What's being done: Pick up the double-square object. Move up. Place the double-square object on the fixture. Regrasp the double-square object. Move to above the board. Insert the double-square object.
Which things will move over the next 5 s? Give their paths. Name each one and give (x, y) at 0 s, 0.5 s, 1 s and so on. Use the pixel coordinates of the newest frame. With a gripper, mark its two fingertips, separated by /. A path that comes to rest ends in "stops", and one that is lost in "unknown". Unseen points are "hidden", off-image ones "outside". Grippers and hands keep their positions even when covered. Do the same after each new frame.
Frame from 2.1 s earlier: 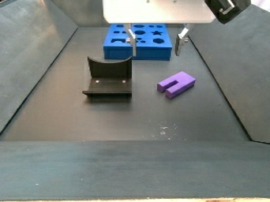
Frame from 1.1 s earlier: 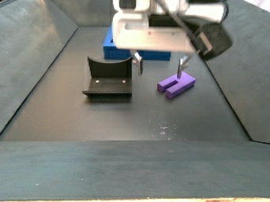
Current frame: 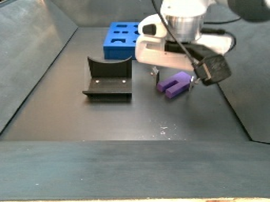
purple double-square object: (177, 84) (177, 84) (177, 84) (179, 82) (178, 83) (179, 75) (182, 61) (186, 45) (185, 34) (175, 33) (155, 43)
gripper: (158, 85)/(186, 91) (159, 85)/(186, 95) (166, 87)/(178, 92) (168, 86)/(180, 91) (167, 86)/(179, 91) (167, 79)/(180, 84) (170, 65)/(183, 70) (172, 49)/(187, 54) (177, 27)/(193, 31) (162, 41)/(178, 43) (144, 50)/(160, 51)

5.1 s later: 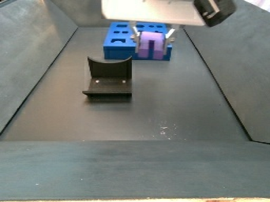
purple double-square object: (151, 45) (135, 41) (120, 25) (110, 17) (108, 33) (108, 59) (109, 70) stops
gripper: (142, 51)/(157, 53) (125, 52)/(140, 53) (107, 28)/(125, 28) (100, 26)/(118, 26) (101, 41)/(117, 41) (102, 64)/(116, 64) (96, 80)/(121, 81) (90, 68)/(122, 69) (85, 48)/(120, 48) (85, 22)/(121, 22) (88, 6)/(123, 4)

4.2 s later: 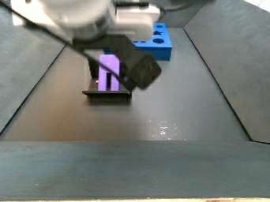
gripper: (85, 40)/(120, 40) (86, 9)/(123, 8) (88, 7)/(123, 5) (88, 9)/(123, 6) (88, 8)/(125, 6) (89, 7)/(126, 5) (88, 5)/(126, 3) (91, 21)/(128, 18) (95, 45)/(128, 43) (96, 63)/(127, 60) (104, 68)/(118, 66)

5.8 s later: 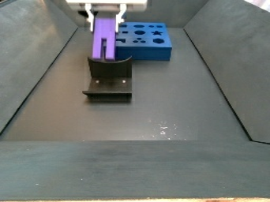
purple double-square object: (104, 38) (104, 15) (104, 1) hidden hidden hidden hidden hidden hidden (124, 16) (123, 17)
gripper: (99, 31)/(113, 31) (98, 7)/(114, 7) outside outside outside outside outside outside (119, 2)/(130, 3) (118, 10)/(129, 11) (118, 13)/(128, 13)

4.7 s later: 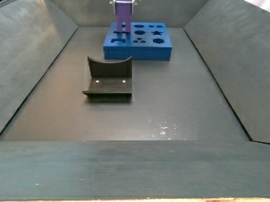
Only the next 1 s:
purple double-square object: (124, 16) (122, 18) (121, 21)

